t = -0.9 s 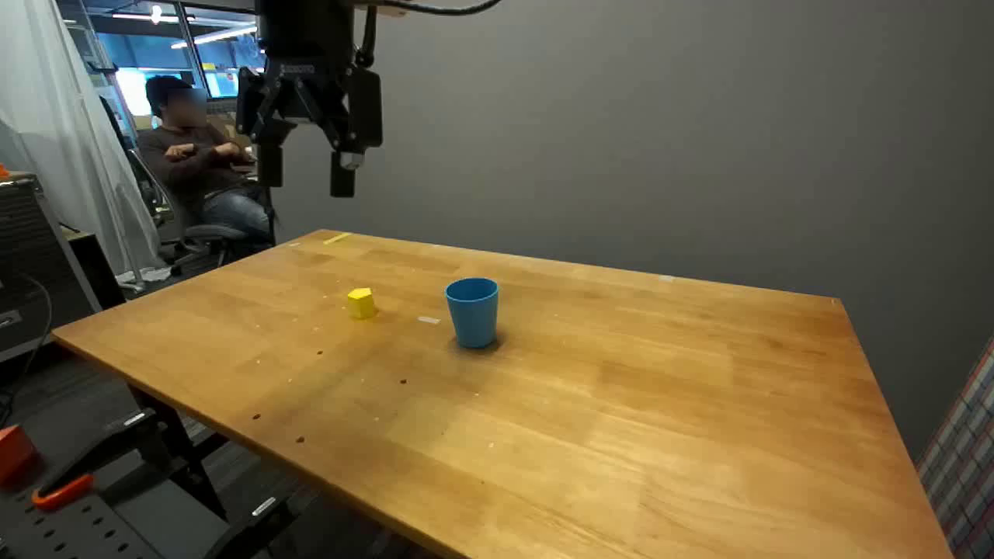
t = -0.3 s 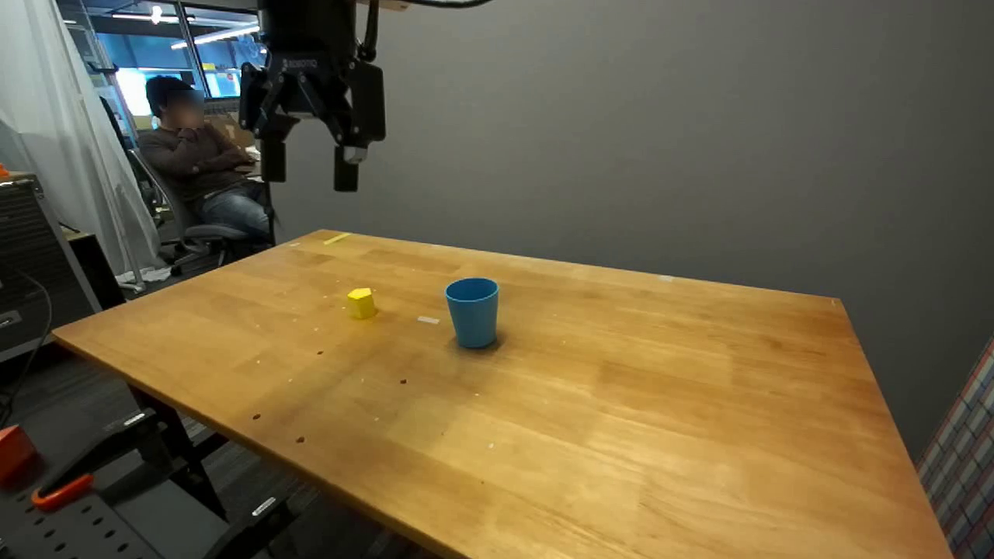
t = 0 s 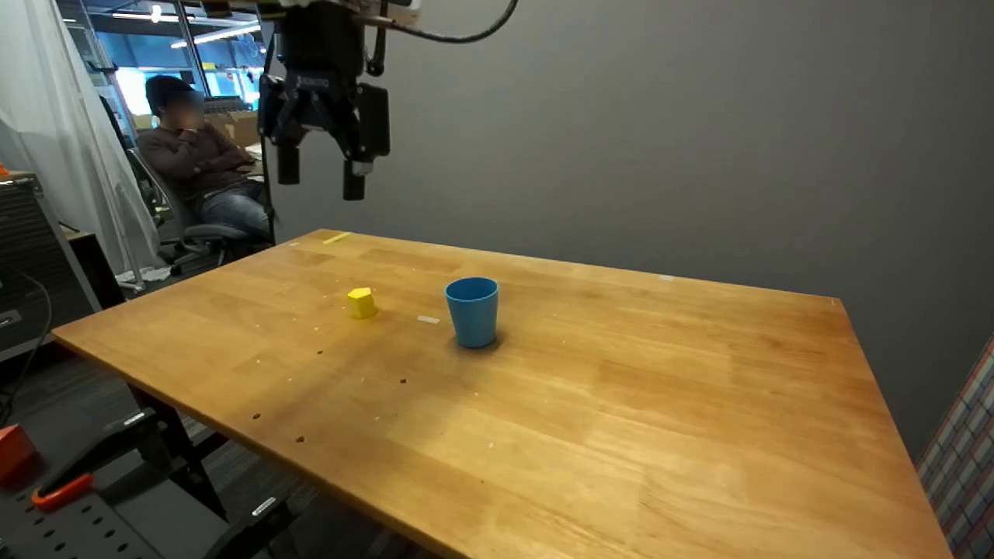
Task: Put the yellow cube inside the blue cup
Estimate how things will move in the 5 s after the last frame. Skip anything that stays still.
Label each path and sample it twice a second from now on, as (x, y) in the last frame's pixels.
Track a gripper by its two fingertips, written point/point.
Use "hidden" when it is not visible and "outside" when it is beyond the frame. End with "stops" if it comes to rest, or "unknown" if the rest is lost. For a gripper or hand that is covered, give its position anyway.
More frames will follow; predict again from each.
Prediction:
yellow block: (360, 303) (360, 303) (360, 303) (360, 303) (360, 303) (359, 303) (405, 245) (462, 242) (472, 276) hidden hidden
gripper: (352, 200)/(291, 187) (376, 231)/(329, 221) (398, 271)/(362, 266) (398, 303)/(367, 296) (385, 314)/(363, 306) (365, 315)/(353, 310) (410, 259)/(402, 254) (465, 254)/(461, 247) (472, 289)/(470, 279) (471, 264)/(461, 248) (422, 172)/(393, 168)

